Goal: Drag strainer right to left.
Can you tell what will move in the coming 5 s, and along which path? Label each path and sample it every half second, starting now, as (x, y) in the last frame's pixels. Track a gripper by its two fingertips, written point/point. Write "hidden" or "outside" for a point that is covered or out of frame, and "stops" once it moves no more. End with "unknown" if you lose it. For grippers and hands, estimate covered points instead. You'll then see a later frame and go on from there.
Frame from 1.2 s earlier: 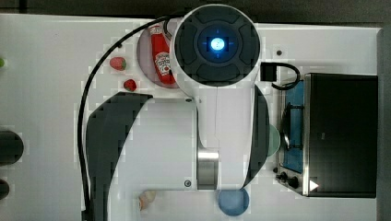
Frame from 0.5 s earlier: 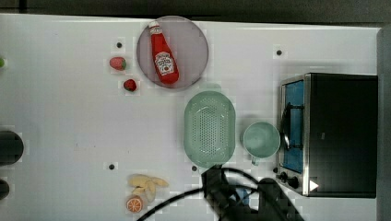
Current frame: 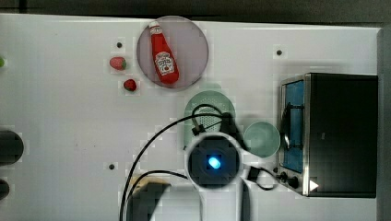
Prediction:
green oval strainer: (210, 128) (210, 128) (210, 128) (206, 127) (193, 125) (180, 125) (165, 124) (144, 121) (117, 120) (101, 122) (88, 122)
gripper: (215, 172)/(201, 141) (204, 160)/(198, 134) (198, 144)/(196, 119) (194, 150)/(193, 126) (174, 144)/(171, 120) (163, 144)/(163, 119) (148, 146)/(147, 121) (128, 140)/(128, 115) (101, 141)/(101, 117) (85, 142)/(86, 118) (75, 142)/(76, 118)

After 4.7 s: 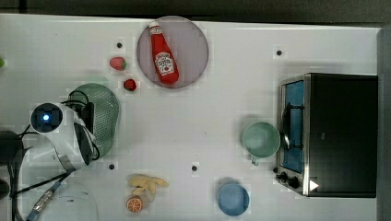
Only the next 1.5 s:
green oval strainer: (94, 121) (84, 122) (79, 123) hidden
gripper: (78, 141)/(80, 116) (69, 142)/(70, 117) (67, 150)/(67, 125) (73, 115)/(60, 83)

